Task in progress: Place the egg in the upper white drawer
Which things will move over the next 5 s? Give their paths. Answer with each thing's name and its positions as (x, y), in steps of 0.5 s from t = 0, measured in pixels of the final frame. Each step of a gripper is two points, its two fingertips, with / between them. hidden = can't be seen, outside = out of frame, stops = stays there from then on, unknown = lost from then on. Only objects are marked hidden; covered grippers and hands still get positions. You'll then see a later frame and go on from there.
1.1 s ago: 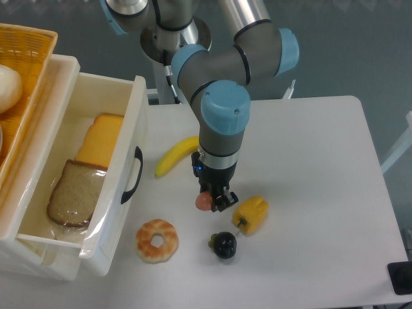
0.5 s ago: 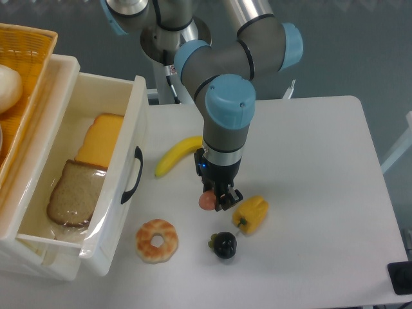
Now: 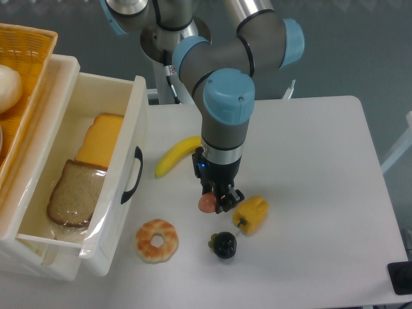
brown egg: (209, 203) (208, 187) (192, 167) (157, 156) (118, 149) (94, 145) (83, 144) (80, 146) (78, 149) (77, 152) (76, 154)
gripper: (215, 205)/(211, 200) (220, 192)/(215, 188) (199, 171)/(193, 168) (153, 159)/(148, 155) (119, 153)/(116, 149) (96, 151)/(94, 146) (88, 150)/(86, 144) (87, 151)/(85, 145) (84, 154)/(82, 148) (83, 158)/(81, 152) (81, 160)/(79, 152)

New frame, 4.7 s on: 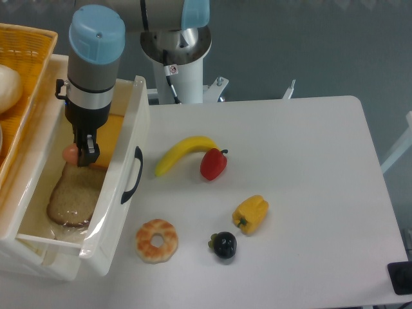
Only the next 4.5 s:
brown egg: (76, 154) (76, 154) (76, 154) (76, 154) (75, 156) (74, 156) (77, 166) (88, 180) (86, 178) (84, 177)
gripper: (81, 159)/(79, 153) (81, 160)/(80, 152) (82, 162)/(79, 148) (82, 163)/(79, 148) (81, 165)/(78, 150) (80, 166)/(77, 149) (80, 168)/(76, 147) (81, 169)/(76, 144) (81, 168)/(75, 140) (99, 161)/(88, 129)

